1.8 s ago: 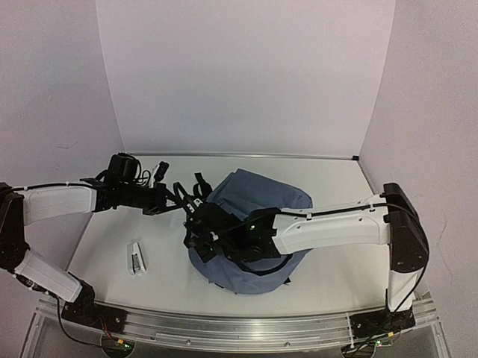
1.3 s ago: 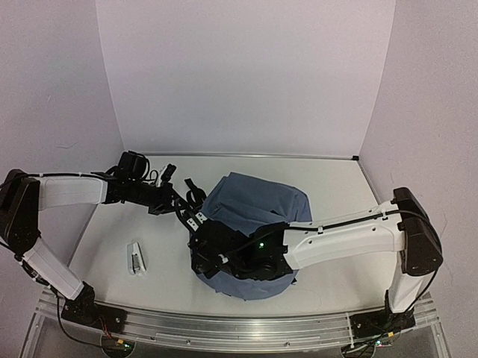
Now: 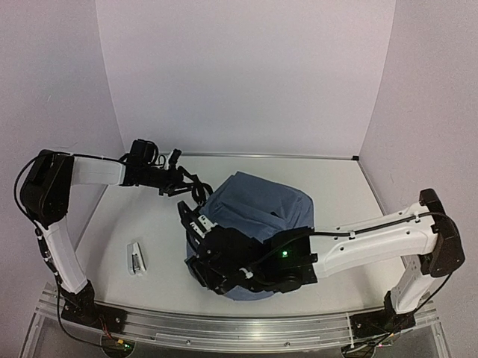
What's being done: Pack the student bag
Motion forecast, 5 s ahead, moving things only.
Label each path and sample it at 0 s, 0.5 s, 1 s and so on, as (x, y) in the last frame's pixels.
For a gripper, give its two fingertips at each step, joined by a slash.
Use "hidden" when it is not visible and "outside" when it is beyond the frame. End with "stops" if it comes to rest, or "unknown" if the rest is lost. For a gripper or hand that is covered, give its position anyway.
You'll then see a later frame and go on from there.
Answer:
blue backpack: (250, 236) (250, 236) (250, 236) (248, 235) (234, 236) (228, 237) stops
robot's left gripper: (192, 188)/(198, 183) (174, 214)/(188, 203) (186, 253)/(202, 243) (192, 234)/(192, 234) (202, 180)/(209, 177) (167, 190)/(186, 183) (157, 235)/(175, 220) (154, 239)/(173, 225) (149, 250)/(167, 237) (160, 248)/(168, 242) (165, 245)/(165, 244)
robot's right gripper: (190, 258)/(211, 242) (251, 192)/(282, 183) (268, 195)/(288, 188) (284, 200)/(285, 200) (259, 248)/(271, 246) (245, 229)/(261, 224) (222, 234)/(237, 234) (220, 237)/(233, 242) (218, 239)/(226, 242) (219, 239)/(221, 240) (228, 218)/(229, 218)

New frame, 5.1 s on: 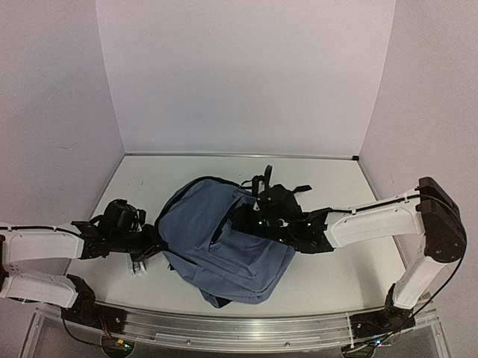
blue backpack: (227, 239) (229, 232) (231, 227) (231, 227) (231, 227) (232, 227) (232, 227) (231, 227) (228, 225) (235, 221) (249, 222)
robot's left gripper: (165, 245)/(165, 245) (162, 224)/(162, 224) (166, 198)/(180, 190) (170, 228)/(185, 216) (177, 228)/(184, 222) (181, 228)/(181, 228) (178, 226)/(178, 226) (174, 224)/(174, 224) (169, 226)/(169, 226) (148, 237)/(164, 227) (113, 255)/(137, 239)
robot's right gripper: (230, 214)/(231, 214) (247, 200)/(257, 203) (237, 220)/(249, 213) (223, 224)/(232, 213) (212, 225)/(219, 215) (204, 221)/(212, 207) (203, 215)/(203, 214) (220, 199)/(221, 198) (259, 182)/(261, 182) (268, 182)/(269, 181) (298, 197)/(299, 197)

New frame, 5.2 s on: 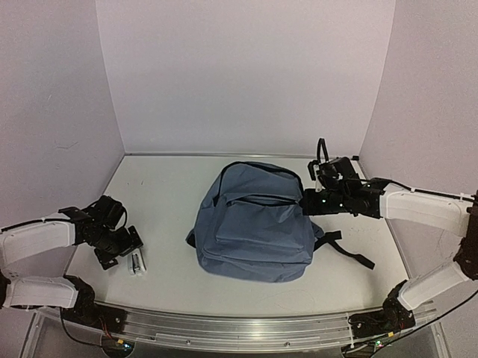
blue backpack: (255, 223) (258, 229) (258, 229) (258, 229) (258, 229) (258, 229) (258, 229) (258, 229) (253, 228) (243, 226) (234, 224)
white stapler: (136, 258) (136, 258) (153, 237) (220, 194) (241, 207) (244, 207) (272, 198) (288, 199) (283, 200) (272, 198) (261, 196)
robot's left gripper: (117, 261)/(140, 245) (131, 264)/(142, 257) (149, 242)/(156, 238) (219, 198)/(221, 197) (240, 211)/(241, 210) (241, 206)/(241, 205) (191, 246)/(209, 234) (203, 259)/(213, 250) (181, 231)/(181, 231) (154, 202)/(167, 194) (173, 210)/(189, 200)
robot's right gripper: (302, 203)/(303, 203) (298, 214)/(299, 214) (293, 188)/(313, 191) (241, 181)/(253, 188) (234, 179)/(239, 184) (231, 180)/(234, 183) (274, 170)/(286, 173) (285, 177)/(298, 179) (262, 202)/(274, 200) (226, 211)/(240, 207) (234, 173)/(247, 171)

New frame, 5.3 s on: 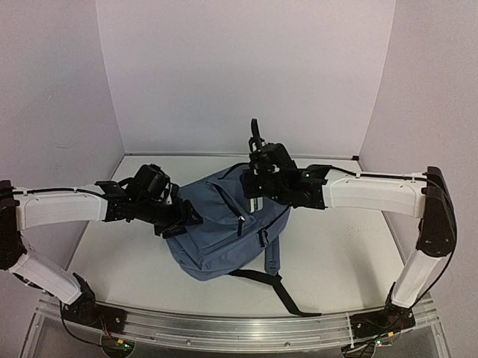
blue backpack: (228, 222) (225, 238) (222, 253) (217, 251) (217, 251) (216, 251) (215, 251) (213, 251) stops
white stapler: (255, 195) (249, 201) (244, 207) (254, 212) (259, 213) (264, 214) (264, 215) (264, 215) (252, 219) (237, 223) (240, 224)
robot's left gripper: (187, 230)/(202, 221) (209, 240)/(209, 240) (176, 253)/(177, 252) (169, 205)/(197, 201) (190, 221)/(217, 223) (197, 228)/(221, 230) (199, 235)/(214, 237) (201, 233)/(205, 233) (195, 228)/(195, 228) (193, 226)/(205, 226) (206, 232)/(218, 231)
robot's right gripper: (243, 178)/(257, 176) (242, 175)/(256, 174) (233, 186)/(247, 184) (243, 192)/(258, 190) (254, 193)/(268, 192) (254, 193)/(268, 192) (255, 194)/(269, 193) (254, 195)/(268, 193) (241, 200)/(255, 199) (224, 204)/(237, 203) (230, 201)/(244, 201)

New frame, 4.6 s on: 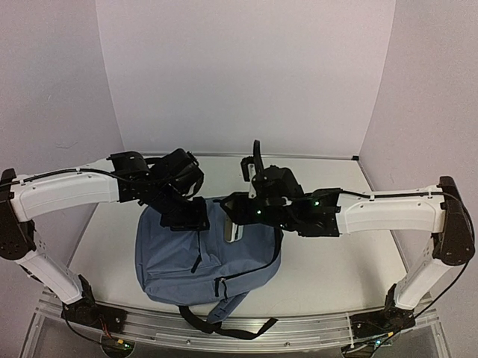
blue backpack: (207, 251) (211, 250) (216, 250) (217, 250) (217, 250) (217, 250) (217, 250) (217, 250) (217, 250) (216, 250) (211, 252)
white stapler: (234, 224) (241, 223) (249, 223) (254, 223) (258, 224) (261, 222) (264, 222) (264, 222) (264, 222) (260, 222) (237, 217)
robot's left gripper: (196, 228)/(208, 228) (209, 234)/(220, 234) (224, 240)/(233, 239) (208, 222)/(224, 223) (197, 225)/(216, 226) (201, 223)/(226, 226) (197, 224)/(214, 228) (202, 221)/(229, 226) (200, 222)/(223, 228) (201, 224)/(203, 224) (197, 215)/(198, 215)
robot's right gripper: (224, 203)/(237, 202) (232, 200)/(245, 199) (241, 199)/(255, 199) (247, 204)/(261, 203) (250, 203)/(263, 203) (255, 202)/(268, 202) (258, 200)/(272, 200) (258, 200)/(271, 201) (258, 200)/(271, 201) (254, 204)/(267, 204) (229, 194)/(242, 196)

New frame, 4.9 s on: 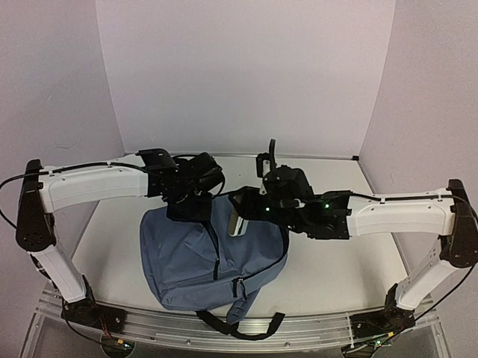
white stapler: (239, 218) (224, 216) (214, 214) (213, 218) (201, 224) (197, 229) (196, 231) hidden hidden (190, 235) (191, 233)
robot's left gripper: (198, 216)/(198, 216) (199, 216)/(199, 216) (198, 214)/(198, 214) (196, 211)/(196, 211) (192, 211)/(192, 211) (194, 210)/(194, 210) (194, 209)/(194, 209) (192, 214)/(192, 214) (191, 211)/(191, 211) (190, 211)/(190, 211) (187, 211)/(195, 210)
robot's right gripper: (233, 197)/(246, 198) (211, 197)/(223, 200) (217, 191)/(228, 196) (209, 203)/(219, 208) (188, 223)/(198, 226) (196, 222)/(214, 226) (199, 229)/(206, 230) (184, 236)/(191, 236) (211, 230)/(223, 228) (225, 253)/(236, 250) (226, 253)/(227, 253)

